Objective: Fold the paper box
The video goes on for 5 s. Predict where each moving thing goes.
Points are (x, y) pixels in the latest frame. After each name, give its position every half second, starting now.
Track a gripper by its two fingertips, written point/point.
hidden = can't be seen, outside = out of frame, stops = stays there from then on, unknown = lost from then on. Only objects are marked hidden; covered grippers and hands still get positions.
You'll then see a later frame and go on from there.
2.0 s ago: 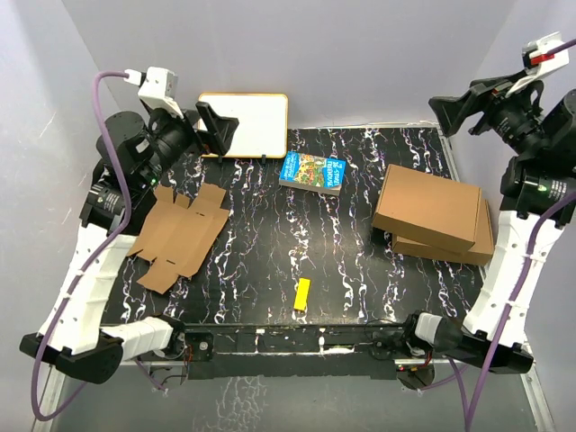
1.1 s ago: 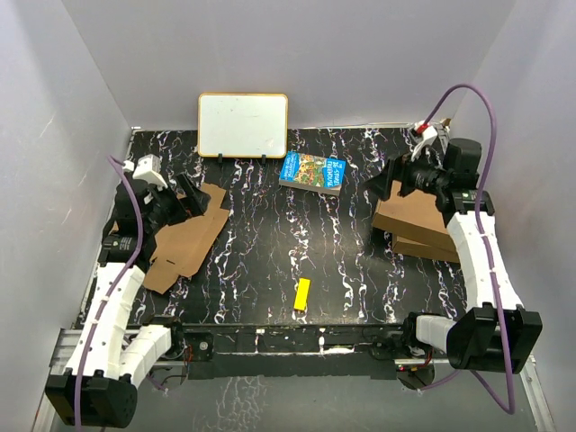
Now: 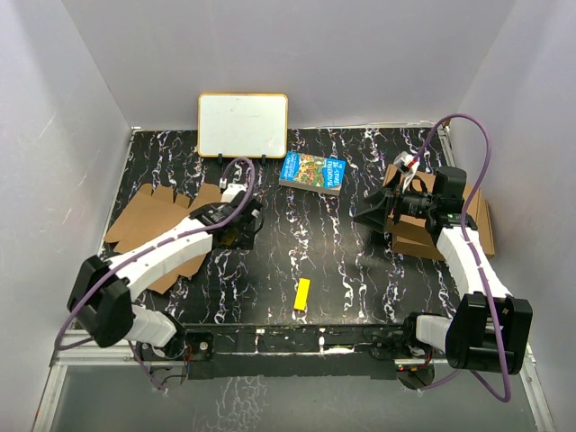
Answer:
flat brown cardboard box blank: (170, 234) (170, 234) (170, 234) (180, 230) (232, 227) (265, 247) (265, 247) (265, 247) (265, 247) (265, 247) (264, 253)
robot's left gripper: (210, 239)/(240, 241) (192, 235)/(216, 247) (192, 236)/(207, 246) (204, 241)/(205, 242) (264, 237)/(266, 237) (311, 232)/(327, 233) (248, 229)/(276, 231) (209, 245)/(230, 229) (186, 262)/(207, 241) (192, 263)/(205, 249) (195, 262)/(202, 255)

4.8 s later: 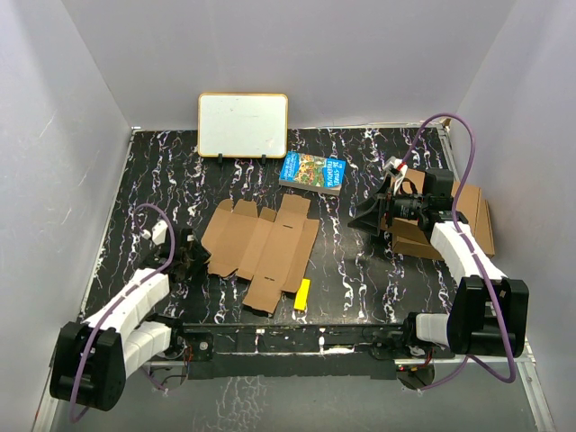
flat brown cardboard box blank: (265, 247) (262, 265) (267, 248) (271, 231) (275, 215) (272, 212) (272, 212) (272, 212) (279, 200) (284, 194) (285, 196)
robot's left gripper: (194, 265)/(205, 254) (196, 256)/(197, 255) (201, 220)/(202, 220) (223, 201)/(224, 201) (228, 195)/(229, 196) (231, 194)/(232, 195) (232, 195)/(233, 196) (232, 196)/(233, 196) (200, 174)/(227, 179) (221, 157)/(245, 174) (241, 158)/(253, 178)
robot's right gripper: (348, 221)/(357, 206) (348, 221)/(356, 207) (344, 225)/(352, 209) (332, 231)/(337, 207) (316, 199)/(324, 175) (305, 174)/(310, 153) (294, 174)/(297, 161) (294, 174)/(294, 172) (305, 165)/(305, 163) (311, 170)/(312, 169) (312, 171)/(313, 169)

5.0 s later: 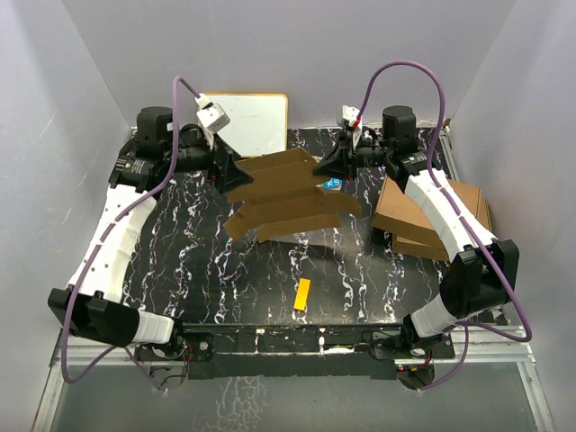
flat brown cardboard box blank: (285, 196) (285, 198) (286, 200) (288, 203) (289, 206) (291, 207) (292, 207) (290, 202) (291, 204) (284, 211) (288, 205)
robot's left gripper: (240, 157)/(253, 178) (247, 166)/(253, 176) (251, 174)/(252, 176) (251, 186)/(251, 187) (246, 192)/(247, 193) (248, 194)/(248, 195) (249, 193)/(249, 195) (250, 192)/(251, 194) (250, 191)/(250, 193) (245, 201)/(245, 202) (237, 206)/(237, 207)
robot's right gripper: (312, 170)/(313, 169) (312, 171)/(313, 170) (313, 171)/(313, 170) (316, 180)/(317, 169) (352, 175)/(358, 156) (334, 189)/(334, 176) (327, 196)/(326, 184) (323, 200)/(322, 191) (322, 199)/(322, 196) (341, 203)/(343, 169) (394, 169)/(411, 155)

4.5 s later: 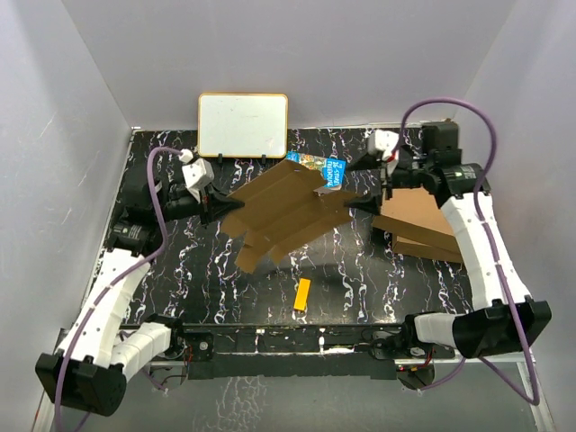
flat brown cardboard box blank: (284, 212) (288, 205) (292, 199) (297, 194) (298, 194) (298, 196) (293, 191) (289, 186) (295, 192) stops
robot's left gripper: (245, 201)/(245, 203) (237, 206)/(237, 207) (238, 199)/(239, 201) (240, 198)/(240, 200) (240, 196)/(240, 198) (241, 193)/(241, 195) (240, 192)/(241, 194) stops
robot's right gripper: (342, 202)/(344, 169) (394, 169)/(411, 155) (394, 165)/(400, 157) (383, 171)/(384, 167) (379, 180)/(380, 175) (375, 186)/(376, 179) (375, 188)/(375, 179) (383, 172)/(384, 168) (372, 173)/(373, 171) (368, 183)/(368, 180) (367, 188)/(367, 181)

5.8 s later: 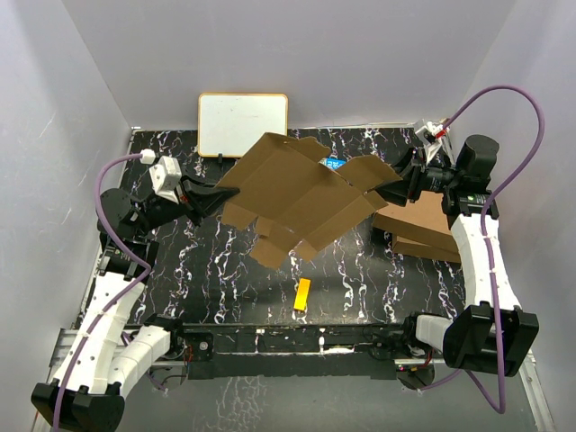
flat brown cardboard box blank: (295, 193) (294, 192) (294, 191) (292, 187) (292, 180) (290, 178) (288, 175) stops
robot's right gripper: (367, 190)/(368, 181) (367, 191)/(368, 182) (367, 191)/(368, 183) (364, 200)/(366, 191) (360, 199)/(360, 192) (360, 202)/(364, 189) (380, 186)/(386, 181) (380, 164)/(382, 162) (366, 172)/(366, 168) (359, 175)/(359, 171) (360, 175)/(359, 170)

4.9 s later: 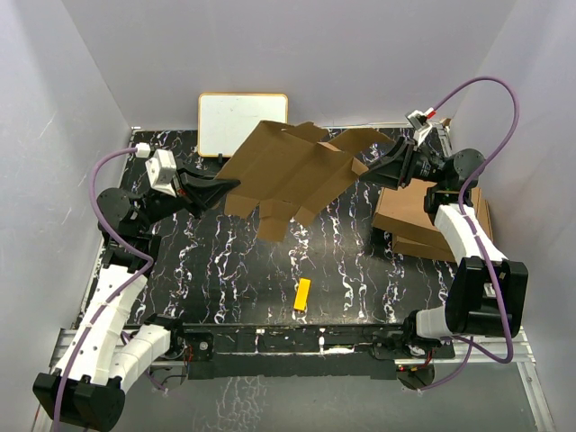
robot's right gripper: (360, 175)/(359, 170) (359, 176)/(358, 170) (369, 189)/(373, 174) (383, 163)/(388, 158) (371, 163)/(373, 156) (361, 168)/(361, 162) (359, 168)/(358, 161) (361, 179)/(363, 165) (378, 168)/(385, 157) (376, 159)/(379, 151) (359, 168)/(360, 159)

